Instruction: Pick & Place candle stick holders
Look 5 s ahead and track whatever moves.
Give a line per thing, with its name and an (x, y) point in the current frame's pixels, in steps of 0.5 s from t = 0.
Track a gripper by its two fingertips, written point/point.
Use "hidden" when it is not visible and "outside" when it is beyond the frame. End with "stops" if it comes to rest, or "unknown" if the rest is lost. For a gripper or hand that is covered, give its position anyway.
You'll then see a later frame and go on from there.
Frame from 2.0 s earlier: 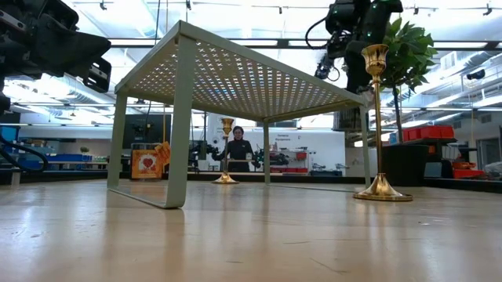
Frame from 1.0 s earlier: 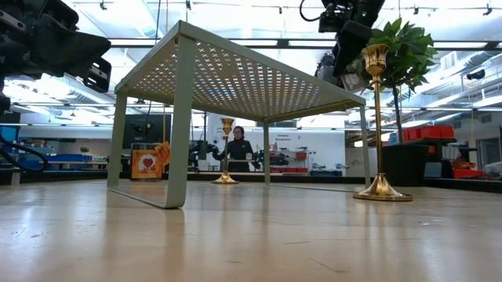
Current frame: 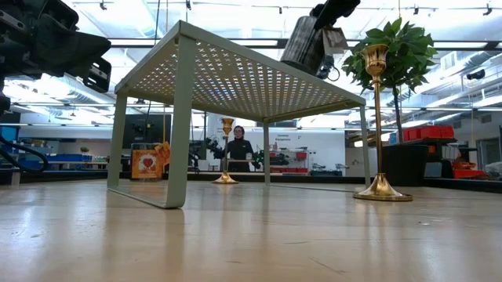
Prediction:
plaid candle jar with pale tag: (305, 45) (300, 36) (291, 44) (284, 61) (280, 61) (277, 64) (274, 75) (272, 79) (270, 74) (274, 73) (278, 66)
robot's right gripper: (311, 21)/(301, 37) (310, 6)/(297, 26) (297, 7)/(292, 30) (279, 46)/(279, 63) (277, 39)/(277, 56) (276, 40)/(279, 58) (267, 52)/(269, 68) (265, 56)/(267, 72) (268, 54)/(265, 68) (271, 49)/(269, 64) (274, 40)/(274, 55)

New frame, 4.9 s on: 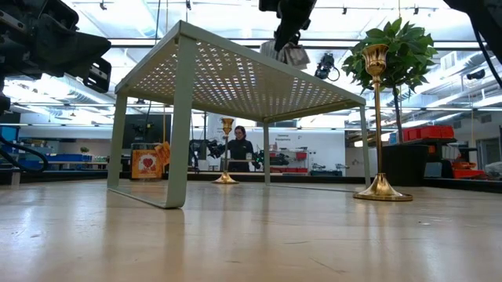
plaid candle jar with pale tag: (277, 67) (284, 62) (275, 74) (274, 81) (273, 84) stops
robot's right gripper: (273, 43)/(273, 58) (279, 40)/(279, 56) (271, 50)/(270, 63) (269, 59)/(267, 72) (267, 61)/(265, 73) (267, 62)/(265, 73) (267, 61)/(265, 74) (266, 62)/(266, 74) (265, 63)/(267, 75) (263, 62)/(265, 74) (262, 58)/(265, 71)

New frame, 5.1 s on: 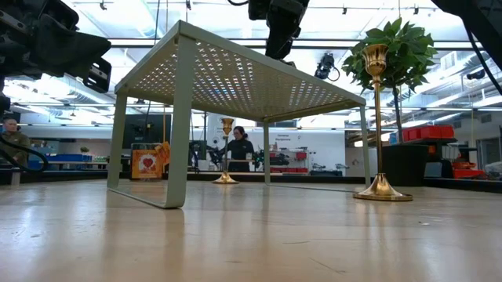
robot's right gripper: (262, 55)/(265, 68) (263, 37)/(266, 52) (266, 20)/(267, 41) (287, 16)/(283, 38) (331, 21)/(319, 44) (368, 18)/(342, 45) (393, 2)/(357, 38) (417, 3)/(375, 42) outside/(399, 11) outside/(467, 30) outside

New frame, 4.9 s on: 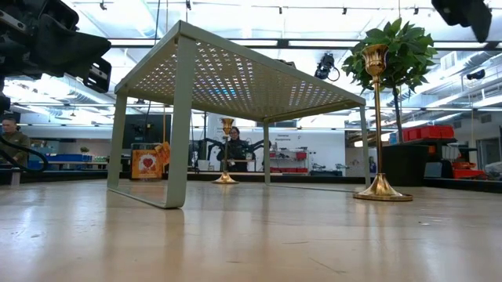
robot's right gripper: outside/(492, 26) outside outside outside outside outside outside outside outside outside outside

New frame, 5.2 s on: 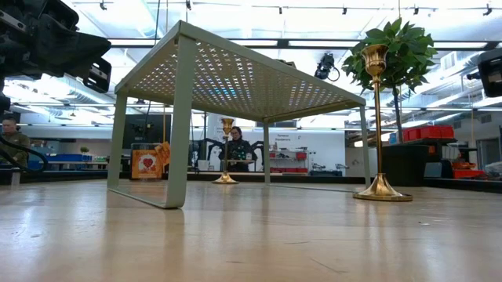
plaid candle jar with orange heart label: hidden hidden hidden hidden hidden hidden hidden hidden hidden (499, 106) (487, 105)
robot's right gripper: outside outside outside outside outside outside outside outside outside outside/(471, 81) outside/(455, 85)

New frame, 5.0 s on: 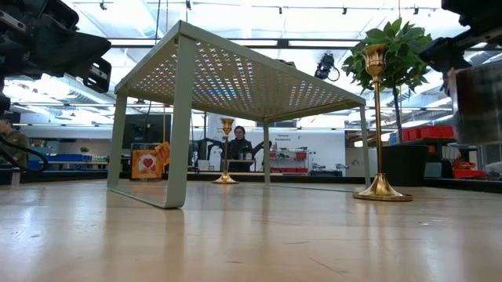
plaid candle jar with orange heart label: (487, 105) (458, 115) (442, 94) (427, 71) (406, 50) (382, 41) (369, 38) (348, 45) (336, 61) (321, 67) (313, 69)
robot's right gripper: outside/(455, 85) (479, 78)/(429, 96) (456, 59)/(417, 77) (437, 38)/(408, 58) (410, 15)/(387, 36) (382, 7)/(364, 26) (374, 2)/(351, 26) (347, 11)/(333, 35) (327, 29)/(323, 53) (307, 37)/(310, 62) (300, 37)/(303, 61)

